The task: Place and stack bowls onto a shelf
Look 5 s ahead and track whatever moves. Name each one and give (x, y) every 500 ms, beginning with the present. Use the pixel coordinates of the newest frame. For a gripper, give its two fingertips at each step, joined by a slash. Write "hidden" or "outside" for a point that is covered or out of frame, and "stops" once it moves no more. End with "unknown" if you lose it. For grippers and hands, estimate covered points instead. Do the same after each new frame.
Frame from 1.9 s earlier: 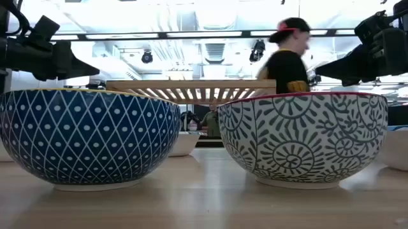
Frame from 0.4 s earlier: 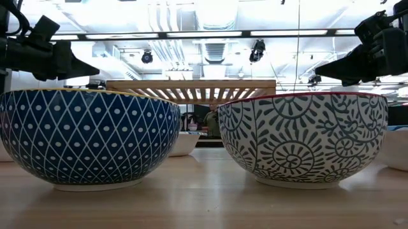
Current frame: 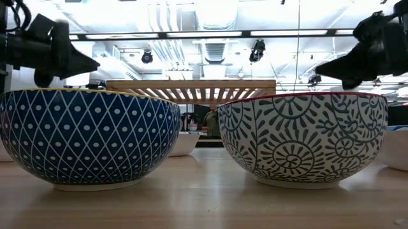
robot's left gripper: (97, 67)/(99, 64) (100, 45)/(100, 39) (94, 50)/(95, 45) (98, 29)/(97, 23) outside outside outside outside outside outside outside
robot's right gripper: (316, 82)/(316, 82) (329, 11)/(329, 11) (295, 21)/(295, 22) (262, 22)/(262, 22) (227, 32)/(227, 32) (187, 37)/(188, 37) (165, 81)/(165, 81) (141, 103)/(141, 103) (127, 102)/(133, 101) (131, 110)/(142, 109) (135, 121)/(148, 118)

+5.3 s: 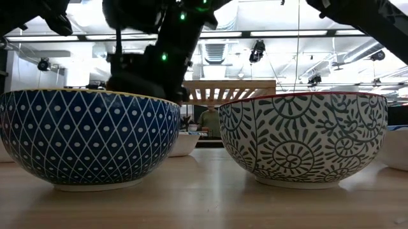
white shallow bowl: (153, 144) (153, 143) (153, 142) (144, 94) (149, 38) (163, 38) (163, 64) (159, 68) (157, 68) (156, 70) (155, 72)
robot's right gripper: (136, 142)/(149, 136) (138, 145)/(145, 141) (141, 141)/(141, 141) (129, 85)/(129, 85) outside (161, 20)/(161, 20) (162, 63)/(162, 63) (154, 62)/(154, 62) (151, 61)/(153, 60) (148, 60)/(153, 58) (147, 56)/(154, 55)

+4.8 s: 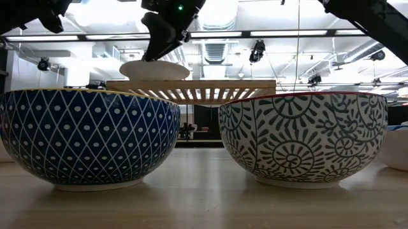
robot's right gripper: (148, 59)/(155, 58) (149, 41)/(155, 42) (155, 54)/(155, 54) (158, 68)/(158, 68) (182, 46)/(182, 46) (200, 28)/(200, 28) (202, 35)/(202, 35) (218, 45)/(218, 45) (243, 79)/(243, 79) (247, 88)/(247, 88) (262, 90)/(261, 97)

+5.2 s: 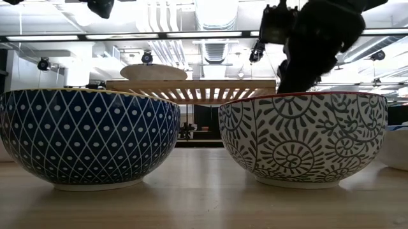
small blue-grey patterned bowl: hidden hidden hidden (239, 68) (221, 36) (224, 59) (224, 63) (224, 68) (224, 73) stops
robot's right gripper: (276, 105)/(272, 112) (279, 142)/(276, 140) (276, 134)/(276, 134) (234, 63)/(234, 63) (214, 36)/(214, 36) (219, 59)/(219, 59) (221, 65)/(221, 65) (220, 73)/(220, 73) stops

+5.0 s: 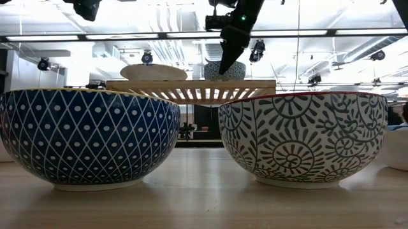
robot's left gripper: outside outside outside outside outside outside (115, 19)/(115, 19) (109, 64)/(109, 64) (94, 74)/(94, 74) (37, 98)/(37, 98) (18, 118)/(19, 115)
robot's right gripper: (220, 74)/(220, 74) (215, 66)/(216, 67) (210, 42)/(211, 44) (234, 77)/(234, 77) (231, 71)/(231, 71) (230, 46)/(230, 46) (244, 37)/(244, 37) (263, 18)/(263, 18) (271, 13)/(271, 13) (271, 21)/(271, 21) (271, 23)/(271, 23)

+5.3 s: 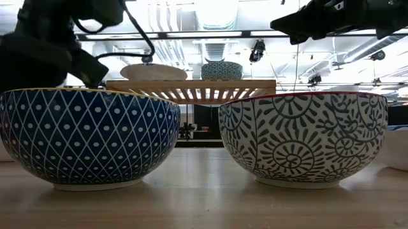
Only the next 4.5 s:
white shallow bowl: (33, 144) (33, 142) (34, 140) (56, 82) (100, 31) (128, 21) (138, 38) (149, 55) (149, 63) (150, 71)
robot's left gripper: (15, 134)/(13, 135) (9, 147)/(7, 149) outside (23, 69)/(23, 69) outside outside outside (142, 52)/(142, 52) (142, 53)/(141, 53) (145, 48)/(144, 48)

